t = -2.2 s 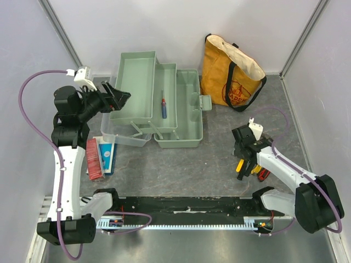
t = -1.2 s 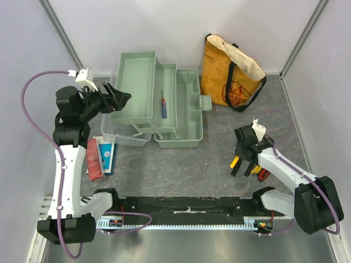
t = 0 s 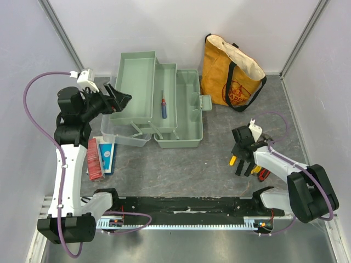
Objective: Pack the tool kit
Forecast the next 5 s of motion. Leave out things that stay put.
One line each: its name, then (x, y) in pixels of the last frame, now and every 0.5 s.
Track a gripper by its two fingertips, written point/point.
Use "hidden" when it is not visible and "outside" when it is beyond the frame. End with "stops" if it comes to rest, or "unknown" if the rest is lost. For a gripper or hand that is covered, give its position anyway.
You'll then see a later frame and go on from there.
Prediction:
yellow-handled screwdriver: (236, 155) (220, 133) (186, 111) (167, 107) (169, 110) stops
black mallet: (245, 155) (245, 155) (245, 155) (245, 155) (245, 155) (245, 155) (245, 155) (245, 155) (243, 154) (237, 144) (222, 124)
robot's left gripper: (116, 97)/(129, 96) (115, 97)/(129, 96) (114, 97)/(128, 96) (114, 98)/(128, 97) (114, 99)/(129, 98) (117, 101)/(131, 100) (120, 100)/(134, 101) (121, 100)/(134, 101) (122, 98)/(135, 100) (124, 97)/(136, 100) (155, 99)/(160, 104)
robot's right gripper: (237, 153)/(237, 153) (226, 127)/(226, 127) (182, 105)/(182, 105) (167, 105)/(167, 105) (167, 104)/(174, 103) (189, 95)/(201, 95) (236, 132)/(248, 137) (240, 147)/(250, 154) (243, 147)/(244, 148) (240, 146)/(240, 146) (223, 110)/(223, 110)

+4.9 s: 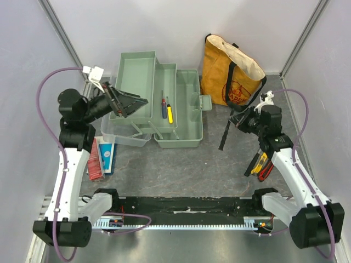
black mallet: (228, 129) (209, 112) (201, 107) (199, 106) (174, 82) (133, 84) (135, 88) (139, 81) (172, 78) (188, 95) (192, 102)
robot's left gripper: (140, 96)/(147, 100) (188, 112)/(191, 117) (200, 115)/(200, 123) (203, 122)/(203, 122) (177, 96)/(178, 97) (133, 97)/(135, 97) (134, 98)/(136, 98) (136, 90)/(139, 90) (172, 89)/(174, 89) (190, 108)/(192, 107) (189, 111)/(191, 110)
robot's right gripper: (229, 119)/(229, 119) (206, 98)/(206, 98) (200, 98)/(200, 98) (198, 96)/(198, 96) (203, 94)/(213, 99) (220, 115)/(234, 123) (226, 120)/(240, 130) (227, 121)/(241, 131) (227, 121)/(241, 131) (230, 122)/(244, 132) (232, 125)/(246, 136)

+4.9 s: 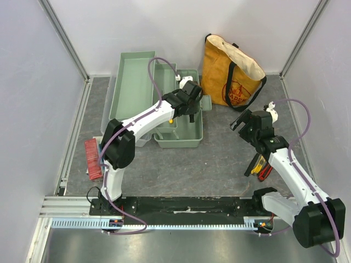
black mallet: (192, 102) (192, 102) (188, 108) (186, 112) stops
claw hammer with black grip: (258, 155) (258, 155) (258, 155) (258, 155) (254, 150) (252, 147) (249, 145) (244, 140) (235, 149) (231, 153) (231, 153)
yellow utility knife: (260, 165) (260, 165) (260, 165) (260, 165) (257, 155) stops
robot's left gripper: (191, 110)/(193, 109) (190, 109)/(192, 109) (187, 109)/(193, 108) (189, 105)/(197, 104) (190, 86)/(200, 86) (188, 94)/(199, 94) (187, 93)/(198, 93) (178, 90)/(190, 91) (171, 90)/(184, 91) (167, 96)/(185, 100) (170, 100)/(187, 106)
robot's right gripper: (232, 125)/(246, 135) (234, 126)/(248, 137) (244, 135)/(258, 147) (249, 145)/(262, 158) (254, 148)/(259, 153) (248, 145)/(255, 152) (249, 145)/(254, 149) (245, 143)/(245, 143) (240, 122)/(240, 122) (226, 140)/(233, 142) (231, 153)/(237, 154)

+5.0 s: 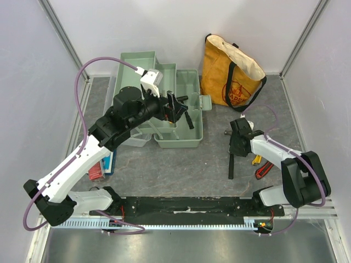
claw hammer with black grip: (231, 153) (225, 153) (214, 141) (213, 125) (201, 113) (188, 114) (180, 118) stops
robot's left gripper: (170, 100)/(187, 106) (175, 102)/(191, 109) (177, 104)/(192, 112) (175, 103)/(190, 111) (168, 101)/(184, 108) (164, 101)/(180, 108) (162, 100)/(179, 107) (160, 101)/(177, 107) (158, 101)/(175, 106) (158, 101)/(175, 107) (166, 104)/(182, 110)
robot's right gripper: (230, 152)/(237, 154) (228, 153)/(228, 153) (212, 143)/(212, 143) (213, 129)/(213, 129) (202, 108)/(202, 108) (187, 117)/(187, 117) (181, 121)/(181, 121) (177, 117)/(180, 117) (191, 100)/(194, 101) (241, 112)/(257, 121) (270, 137)/(280, 152)

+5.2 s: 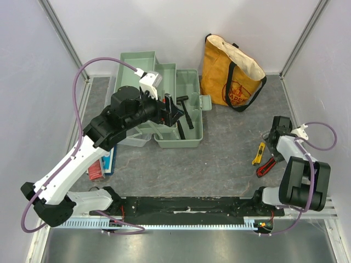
red and black utility knife: (268, 166) (268, 163) (254, 153) (246, 148) (244, 148) (243, 147) (243, 146) (241, 144) (230, 126) (205, 111) (196, 108)
yellow utility knife: (259, 153) (259, 152) (248, 147) (240, 144) (238, 142) (238, 141) (236, 140) stops
robot's left gripper: (167, 105)/(183, 111) (168, 105)/(184, 111) (166, 107)/(182, 112) (162, 106)/(179, 112) (161, 107)/(178, 112) (163, 107)/(179, 112) (165, 108)/(181, 114) (165, 108)/(181, 114) (169, 110)/(184, 117) (191, 112)/(200, 120) (197, 114)/(202, 119)
robot's right gripper: (269, 142)/(277, 158) (270, 142)/(277, 159) (254, 130)/(261, 145) (237, 125)/(247, 137) (239, 129)/(251, 137) (245, 143)/(249, 146) (241, 140)/(248, 143) (243, 141)/(248, 143) (232, 119)/(237, 121) (203, 100)/(204, 100) (193, 101)/(193, 100)

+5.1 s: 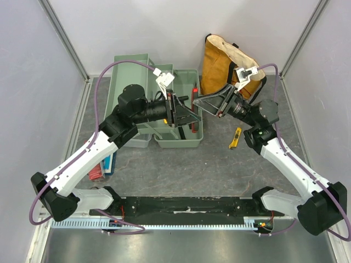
red and black utility knife: (195, 108) (168, 95) (133, 85) (124, 91) stops
yellow utility knife: (235, 138) (235, 138) (235, 138) (235, 138) (235, 138) (235, 138) (233, 137) (231, 138) (215, 118) (180, 101) (146, 99)
robot's left gripper: (198, 115)/(200, 117) (178, 105)/(183, 106) (132, 86)/(138, 85) (121, 96)/(127, 96) (115, 90)/(126, 89) (112, 83)/(125, 83) (120, 79)/(133, 80) (140, 91)/(149, 92) (163, 97)/(171, 100) (146, 91)/(158, 92) (98, 91)/(113, 85)
robot's right gripper: (193, 100)/(193, 99) (199, 90)/(210, 92) (216, 111)/(233, 117) (230, 130)/(245, 135) (229, 138)/(243, 142) (229, 133)/(240, 137) (232, 133)/(237, 135) (232, 137)/(234, 138) (219, 111)/(222, 112) (178, 95)/(180, 95) (136, 93)/(139, 93)

